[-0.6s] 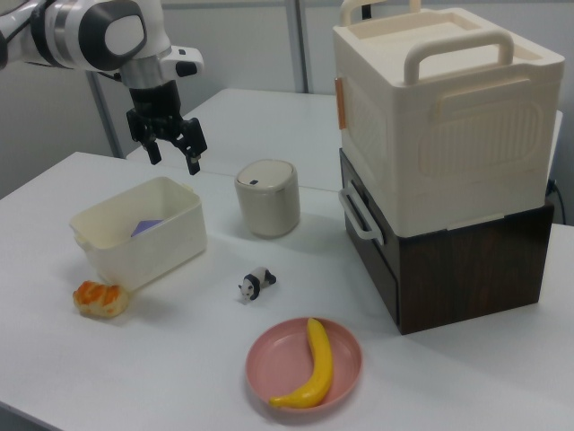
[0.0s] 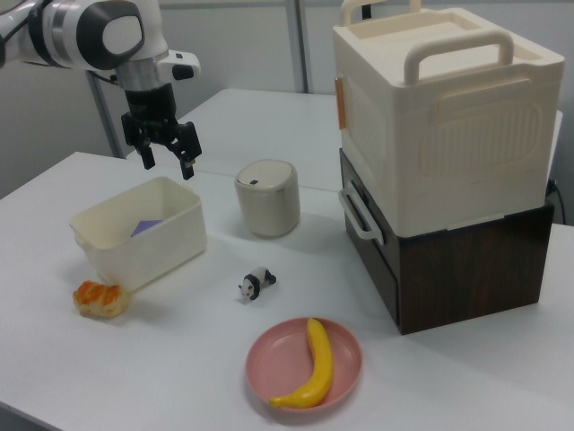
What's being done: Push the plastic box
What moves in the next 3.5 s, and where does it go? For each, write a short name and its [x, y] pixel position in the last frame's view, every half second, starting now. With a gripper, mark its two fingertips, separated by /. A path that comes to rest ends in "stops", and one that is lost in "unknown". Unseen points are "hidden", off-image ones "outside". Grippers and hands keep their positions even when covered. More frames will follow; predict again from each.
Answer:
cream plastic box: [141, 233] [141, 233] [141, 233] [141, 233] [141, 233] [140, 227] [138, 217] [137, 213]
robot gripper: [150, 167]/[187, 178] [144, 177]/[187, 183] [139, 190]/[186, 191] [134, 218]/[181, 211] [130, 245]/[177, 230] [125, 246]/[170, 235] [123, 235]/[165, 231] [134, 232]/[176, 224]

